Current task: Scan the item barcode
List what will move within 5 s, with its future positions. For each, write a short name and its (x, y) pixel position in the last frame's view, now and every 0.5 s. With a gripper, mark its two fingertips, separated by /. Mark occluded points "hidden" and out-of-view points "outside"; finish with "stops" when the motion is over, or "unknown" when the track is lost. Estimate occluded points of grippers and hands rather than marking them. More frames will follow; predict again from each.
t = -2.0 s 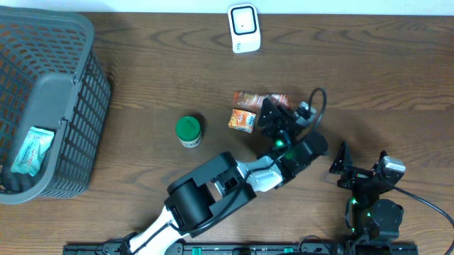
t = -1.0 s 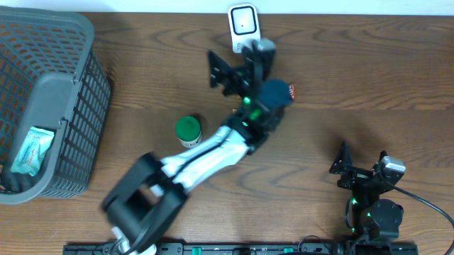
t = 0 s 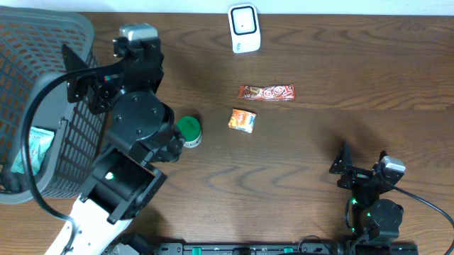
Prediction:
robot's left gripper: (70, 48)/(125, 42) (58, 62)/(110, 60) (4, 91)/(51, 71) outside/(30, 70) (9, 102)/(41, 75) (20, 119)/(52, 92) (26, 128)/(57, 102) (26, 128)/(57, 101) (21, 151)/(47, 123) (30, 153)/(61, 134) (34, 154)/(49, 148)

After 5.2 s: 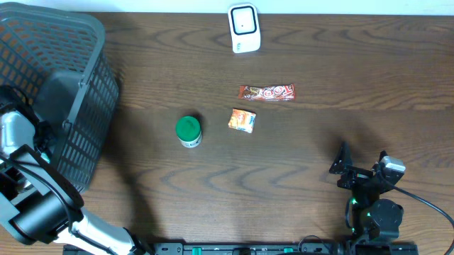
teal wipes packet: (34, 149) (31, 130) (25, 83) (47, 64) (96, 54) (147, 56) (194, 68) (230, 84) (241, 95) (241, 99) (244, 119)
robot's left gripper: (36, 149)/(38, 148) (31, 131)/(33, 130) (30, 89)/(31, 87) (52, 72)/(53, 70) (95, 61)/(97, 60) (149, 62)/(150, 62) (191, 74)/(192, 74) (228, 89)/(229, 90) (234, 97)/(235, 97) (235, 100)/(236, 100) (236, 101)/(237, 101)

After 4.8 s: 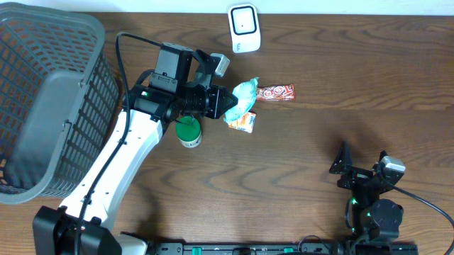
teal wipes packet: (242, 100) (246, 147) (246, 159) stops
robot's left gripper: (235, 100)/(236, 100) (248, 112)/(249, 112) (247, 120)/(260, 122) (220, 116)/(251, 122) (181, 99)/(220, 102) (150, 111)/(192, 113) (147, 111)/(190, 113) (147, 113)/(189, 114) (140, 116)/(182, 116) (118, 123)/(162, 118) (118, 127)/(161, 122)
robot's right gripper: (345, 142)/(380, 151) (345, 142)/(380, 151) (345, 142)/(380, 151) (345, 142)/(380, 151) (347, 141)/(382, 150) (347, 135)/(383, 140) (339, 123)/(376, 122) (255, 117)/(289, 103) (236, 146)/(266, 125) (237, 148)/(266, 126) (235, 167)/(252, 146)

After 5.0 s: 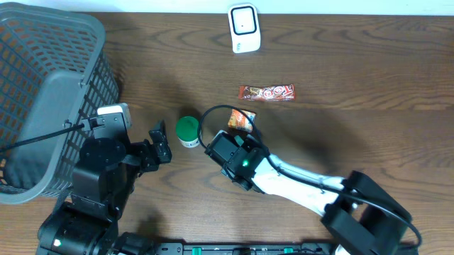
teal wipes packet: (246, 159) (246, 159) (252, 154) (265, 142) (274, 130) (277, 122) (262, 96) hidden hidden hidden hidden
robot's left gripper: (118, 127)/(161, 122) (111, 132)/(155, 125) (107, 135)/(151, 127) (106, 137)/(150, 129) stops
robot's right gripper: (235, 167)/(252, 146) (239, 159)/(246, 149) (238, 157)/(238, 157) (273, 133)/(273, 133) (274, 118)/(274, 118) (273, 113)/(273, 113) (267, 86)/(267, 86) (251, 58)/(251, 58) (240, 15)/(240, 15) (237, 14)/(237, 14) (265, 27)/(265, 27)

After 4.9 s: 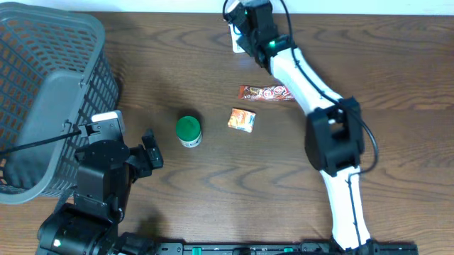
teal wipes packet: hidden hidden (438, 94) (442, 136) stops
red candy bar: (267, 93) (267, 93) (267, 93) (267, 93) (267, 93) (267, 93) (265, 93) (260, 95) stops
robot's right gripper: (253, 27)/(253, 27) (372, 34)/(372, 34) (451, 81)/(451, 81) (440, 126)/outside (404, 45)/(439, 55) (290, 63)/(316, 62) (273, 88)/(296, 81) (287, 98)/(288, 98) (276, 86)/(297, 75) (263, 90)/(281, 78) (274, 92)/(274, 92)

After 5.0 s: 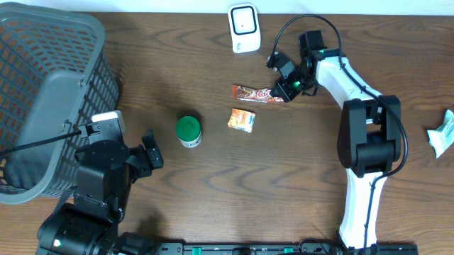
red candy bar: (259, 94) (290, 74) (295, 85) (297, 101) (293, 115) (257, 151) (233, 185) (232, 159) (232, 134) (243, 132) (252, 152)
robot's right gripper: (274, 93)/(274, 93) (312, 72)/(313, 72) (330, 59)/(330, 59) (316, 85)/(316, 85) (306, 117)/(306, 117) (274, 139)/(274, 138) (250, 184)/(250, 184) (244, 170)/(244, 171) (242, 143)/(242, 143) (252, 138)/(252, 138) (259, 160)/(260, 160)

